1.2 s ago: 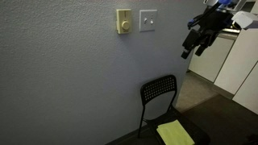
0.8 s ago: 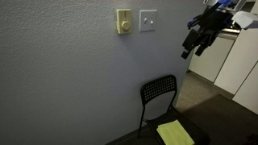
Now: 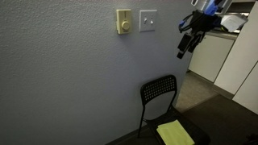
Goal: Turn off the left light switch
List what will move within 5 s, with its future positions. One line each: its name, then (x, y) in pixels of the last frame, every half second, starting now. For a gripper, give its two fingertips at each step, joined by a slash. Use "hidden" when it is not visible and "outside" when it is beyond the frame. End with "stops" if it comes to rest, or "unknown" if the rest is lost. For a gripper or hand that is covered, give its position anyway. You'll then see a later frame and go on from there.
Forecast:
gripper: (189, 51)/(180, 57) (182, 43)/(176, 52) (177, 38)/(174, 48) (177, 33)/(175, 45) (162, 25)/(163, 39) (148, 21)/(151, 34) (145, 18)/(148, 31) (145, 21)/(147, 31) (145, 23)/(147, 32) (145, 23)/(146, 33) (146, 25)/(146, 35)

